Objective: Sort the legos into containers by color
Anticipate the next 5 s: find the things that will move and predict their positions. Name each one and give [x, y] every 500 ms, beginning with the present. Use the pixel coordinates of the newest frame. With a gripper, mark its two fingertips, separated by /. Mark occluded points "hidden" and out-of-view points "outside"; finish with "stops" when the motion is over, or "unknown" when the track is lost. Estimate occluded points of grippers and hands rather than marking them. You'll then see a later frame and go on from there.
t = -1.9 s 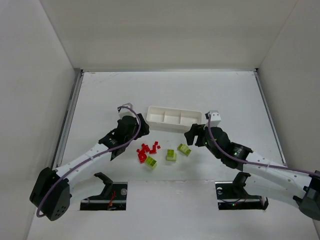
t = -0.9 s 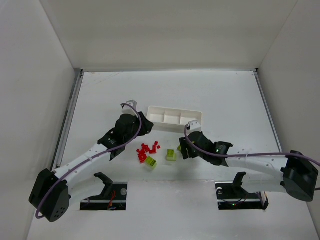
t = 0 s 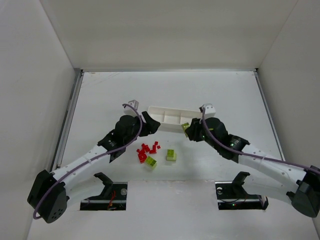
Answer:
long lime green brick: [186, 130] [166, 112] [164, 108] [163, 106] [150, 108] [146, 118] [144, 122] [153, 121] [175, 113] [177, 115] [173, 118]
pale green square brick: hidden [170, 110] [168, 107] [168, 106] [176, 108] hidden hidden [155, 116] hidden hidden hidden
robot's left gripper: [150, 124]/[159, 123] [157, 117]/[164, 115] [159, 111]/[164, 110] [163, 109]/[165, 108] [147, 109]/[149, 109] [144, 124]/[148, 123] [141, 126]/[145, 125] [151, 125]/[156, 125] [172, 117]/[178, 117] [173, 118]/[178, 118] [167, 116]/[174, 116]
robot's right gripper: [186, 130]/[191, 129] [169, 111]/[172, 112] [167, 103]/[168, 105] [166, 106]/[166, 109] [177, 108]/[177, 110] [162, 109]/[167, 110] [154, 112]/[162, 112] [173, 111]/[175, 111] [188, 117]/[196, 118] [190, 115]/[198, 117] [191, 118]/[194, 118]

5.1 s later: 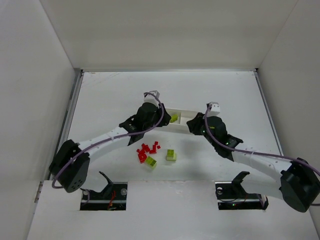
lime green square brick: [170, 153] hidden hidden hidden hidden [185, 119] [185, 115] [185, 114] [185, 114] [191, 114] [190, 118]
pale green rounded brick: [171, 157] [171, 157] hidden hidden hidden [181, 121] [181, 117] [180, 116] [180, 115] [174, 113] [174, 113]
small lime green piece: [171, 160] [171, 160] hidden hidden hidden [178, 121] [177, 117] [177, 115] [176, 115] [171, 112] [171, 112]
robot's left gripper: [164, 117]/[170, 117] [151, 118]/[156, 118] [145, 118]/[151, 117] [145, 119]/[150, 118] [147, 120]/[154, 118] [163, 115]/[168, 114] [172, 115]/[176, 113] [174, 114]/[177, 111] [174, 112]/[176, 110] [163, 111]/[166, 109] [167, 111]/[170, 109]
robot's right gripper: [187, 122]/[190, 122] [167, 153]/[179, 143] [165, 161]/[174, 150] [168, 159]/[172, 153] [169, 142]/[173, 139] [182, 119]/[185, 119] [181, 114]/[182, 115] [179, 113]/[180, 115] [178, 112]/[179, 115] [187, 113]/[187, 115] [186, 118]/[188, 120]

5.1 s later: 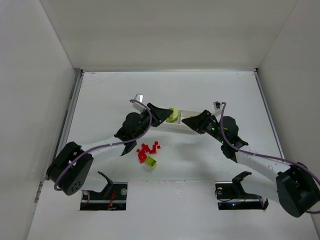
pale green rounded brick: [174, 113] [177, 114] [178, 118] stops
small lime green piece: [171, 113] [174, 114] [175, 117] [176, 118] [176, 118] [175, 118] [177, 118] [178, 118] stops
robot's left gripper: [169, 112]/[172, 110] [173, 115]/[175, 112] [175, 117]/[176, 114] [176, 118]/[177, 115] [176, 118]/[177, 115] [175, 118]/[176, 115] [176, 117]/[177, 115] [178, 119]/[179, 116] [179, 119]/[179, 116] [179, 119]/[180, 117] [177, 123]/[178, 121]

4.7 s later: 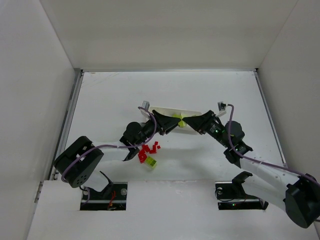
pale green rounded brick: [182, 121] [177, 119] [176, 119] [176, 119] [170, 116] [168, 116] [171, 121] [173, 123] [173, 125] [171, 120] [158, 115]
small lime green piece: [180, 121] [175, 120] [173, 121] [173, 120] [167, 117] [164, 117] [167, 121] [170, 123] [170, 125] [156, 120] [144, 117]
robot's left gripper: [179, 121]/[180, 118] [175, 122]/[175, 120] [172, 120]/[172, 118] [173, 120]/[173, 117] [164, 115]/[165, 112] [163, 118]/[163, 115] [168, 122]/[168, 120] [170, 123]/[170, 121] [169, 123]/[170, 121] [152, 119]/[152, 117] [143, 116]/[143, 115]
robot's right gripper: [184, 118]/[186, 119] [184, 120]/[185, 121] [185, 118]/[187, 119] [183, 119]/[185, 120] [174, 142]/[178, 143] [172, 141]/[184, 141] [180, 116]/[187, 117] [175, 120]/[177, 121] [174, 120]/[176, 121] [177, 117]/[179, 117] [157, 111]/[161, 111]

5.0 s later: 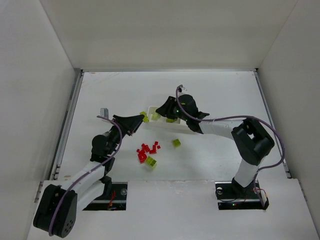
lime green square brick: [177, 143] [177, 143] [177, 143] [177, 143] hidden hidden hidden [174, 120] [170, 118] stops
small lime green piece: [144, 117] [155, 117] [168, 116] hidden [177, 120] [177, 120] hidden hidden hidden hidden hidden
robot's left gripper: [143, 116]/[143, 115] [147, 118]/[149, 116] [167, 112]/[171, 112] [170, 113]/[175, 113] [167, 114]/[176, 114] [160, 122]/[166, 122] [155, 124]/[161, 123] [159, 123]/[163, 120] [163, 119]/[164, 116] [157, 117]/[159, 114] [161, 118]/[162, 115]
robot's right gripper: [157, 111]/[161, 111] [164, 112]/[170, 113] [188, 129]/[191, 130] [185, 137]/[190, 137] [173, 144]/[184, 142] [172, 142]/[179, 141] [172, 138]/[177, 137] [175, 117]/[179, 118] [169, 115]/[169, 118] stops

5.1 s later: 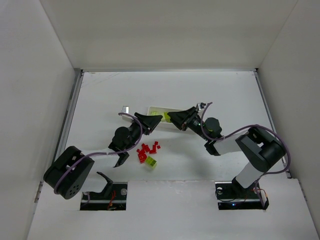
robot's left gripper: [161, 118]/[162, 116] [161, 118]/[163, 116] [162, 117]/[164, 115] [155, 117]/[156, 115] [150, 117]/[152, 114] [150, 117]/[153, 115] [153, 112]/[156, 110] [153, 111]/[158, 110] [151, 113]/[159, 110] [141, 117]/[148, 114] [136, 121]/[143, 118]
robot's right gripper: [168, 114]/[168, 117] [167, 115]/[167, 118] [168, 114]/[167, 117] [172, 114]/[172, 117] [172, 113]/[174, 115] [172, 111]/[176, 112] [176, 109]/[182, 111] [173, 132]/[177, 132] [159, 149]/[168, 145] [145, 161]/[154, 153] [148, 162]/[152, 158]

